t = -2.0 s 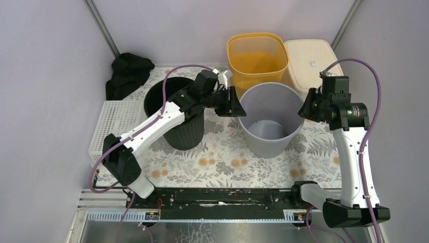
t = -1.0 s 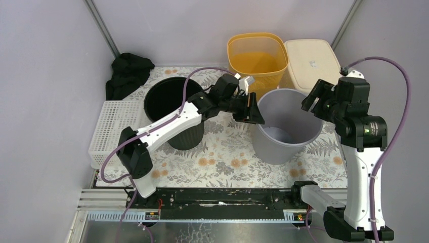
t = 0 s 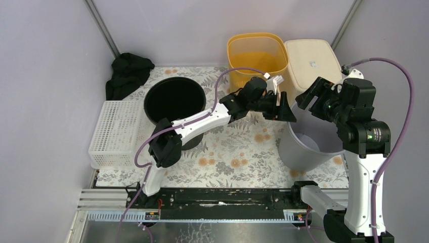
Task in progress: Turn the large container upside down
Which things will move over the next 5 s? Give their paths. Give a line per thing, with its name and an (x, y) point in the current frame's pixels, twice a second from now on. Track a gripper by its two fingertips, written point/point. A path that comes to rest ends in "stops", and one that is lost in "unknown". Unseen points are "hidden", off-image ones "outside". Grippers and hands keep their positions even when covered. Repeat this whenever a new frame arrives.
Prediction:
robot's left gripper: (284, 117)/(294, 117) (276, 114)/(290, 115) (264, 111)/(280, 113) (249, 109)/(267, 112) (222, 115)/(239, 118) (183, 101)/(204, 101) (156, 103)/(180, 98) (138, 111)/(162, 105) (137, 108)/(161, 103) (140, 111)/(163, 107) (141, 116)/(163, 111)
robot's right gripper: (297, 98)/(314, 105) (297, 97)/(313, 105) (296, 94)/(311, 102) (294, 92)/(310, 99) (289, 89)/(303, 96) (276, 82)/(287, 89) (246, 82)/(255, 86) (225, 99)/(236, 99) (252, 129)/(265, 128) (272, 127)/(286, 128) (266, 121)/(278, 121)

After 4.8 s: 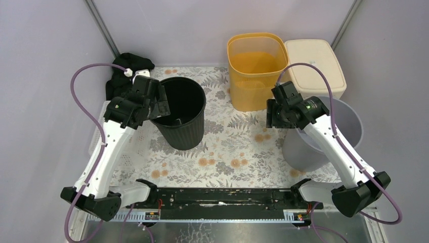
black ribbed bucket: (176, 113) (180, 112) (194, 111) (210, 125) (222, 136) (226, 139) (231, 142) stops
robot's left gripper: (140, 114)/(162, 109) (150, 116)/(165, 113) (163, 115)/(168, 115) (181, 121)/(183, 121) (194, 132)/(195, 132) (194, 134)/(208, 135) (190, 121)/(211, 122) (152, 112)/(174, 107) (143, 114)/(164, 107) stops
robot's right gripper: (268, 125)/(281, 125) (263, 117)/(275, 117) (261, 116)/(272, 116) (260, 115)/(270, 115) (260, 114)/(270, 114) (259, 113)/(269, 114) (256, 108)/(266, 108) (222, 121)/(233, 118) (199, 137)/(212, 132) (194, 145)/(205, 141) (197, 148)/(207, 145)

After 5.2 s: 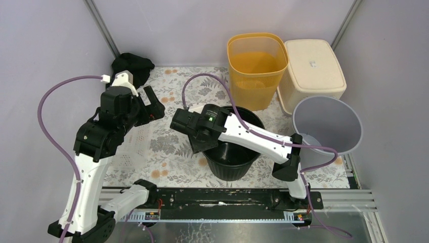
black ribbed bucket: (232, 142) (231, 138) (224, 125) (194, 113) (174, 109) (159, 108) (146, 109) (144, 123) (153, 128) (158, 128) (164, 131)
robot's left gripper: (140, 113)/(162, 106) (136, 110)/(158, 103) (129, 102)/(151, 93) (119, 94)/(140, 84) (117, 95)/(138, 86) (120, 96)/(140, 86) (123, 97)/(144, 87) (125, 97)/(146, 88) (126, 98)/(146, 88) (127, 98)/(148, 89) (130, 99)/(151, 90)
robot's right gripper: (199, 150)/(207, 147) (207, 149)/(208, 149) (207, 120)/(207, 120) (184, 97)/(185, 97) (174, 99)/(174, 99) (167, 86)/(167, 86) (164, 98)/(164, 98) (165, 112)/(165, 112) (176, 120)/(176, 123) (184, 125)/(184, 127) (191, 131)/(192, 133)

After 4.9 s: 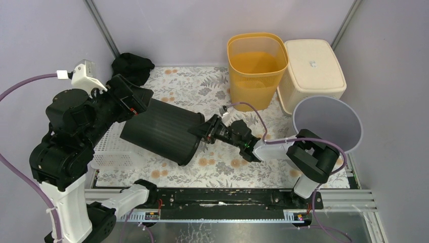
black ribbed bucket: (164, 131) (167, 129) (172, 127) (177, 125) (182, 122) (183, 121) (183, 121) (183, 121) (187, 115) (194, 99) (201, 80)
robot's left gripper: (130, 99)/(150, 90) (132, 101)/(152, 92) (134, 102)/(154, 93) (136, 103)/(156, 94) (142, 105)/(162, 97) (157, 118)/(176, 113) (165, 150)/(174, 145) (172, 160)/(181, 154) (183, 150)/(194, 140) (186, 132)/(198, 121) (188, 112)/(200, 101)
robot's right gripper: (190, 130)/(191, 132) (197, 137)/(199, 140) (209, 155)/(214, 158) (203, 143)/(208, 147) (203, 142)/(208, 145) (211, 136)/(218, 137) (217, 143)/(225, 144) (219, 146)/(227, 146) (222, 138)/(231, 139) (231, 132)/(242, 132) (248, 119)/(260, 119)

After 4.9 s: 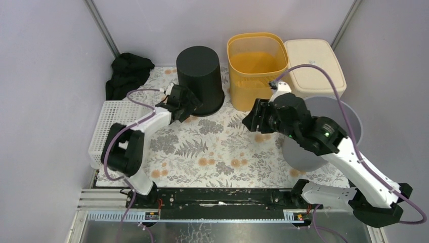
grey plastic bucket: (321, 134) (321, 134) (321, 134) (321, 134) (320, 134) (316, 131) (316, 136) (296, 134) (267, 127) (229, 121) (202, 116)
black ribbed bucket: (200, 81) (201, 72) (202, 62) stops
robot's left gripper: (188, 114)/(199, 103) (189, 101)/(200, 91) (186, 95)/(197, 84) (184, 99)/(195, 88) (185, 103)/(197, 92) (183, 106)/(197, 96) (182, 107)/(196, 98) (176, 104)/(190, 95) (170, 110)/(186, 102) (152, 95)/(170, 87) (148, 95)/(165, 88)
robot's right gripper: (244, 120)/(255, 120) (275, 114)/(288, 116) (283, 118)/(300, 120) (286, 124)/(302, 126) (283, 123)/(293, 125) (281, 130)/(287, 130) (287, 130)/(287, 130) (274, 122)/(275, 122) (256, 114)/(257, 114) (235, 107)/(235, 107) (220, 99)/(220, 99)

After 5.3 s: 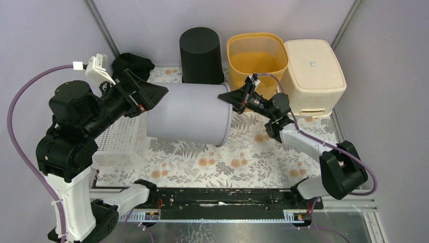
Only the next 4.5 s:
grey plastic bucket: (190, 113) (174, 120) (161, 119) (154, 121) (159, 127) (165, 128) (168, 131) (171, 134) (178, 133) (185, 134)
robot's left gripper: (149, 95)/(166, 88) (151, 95)/(167, 88) (152, 95)/(168, 88) (153, 96)/(169, 88) (155, 96)/(171, 88) (156, 97)/(173, 90) (159, 105)/(176, 97) (158, 110)/(175, 102) (163, 117)/(179, 109) (167, 120)/(183, 112)
robot's right gripper: (218, 96)/(218, 97) (203, 103)/(203, 104) (186, 104)/(185, 104) (179, 106)/(179, 107) (188, 115)/(187, 117) (197, 118)/(196, 120) (203, 120)/(202, 123) (209, 129)/(209, 131) (213, 132)/(213, 135) (218, 137)/(219, 141)

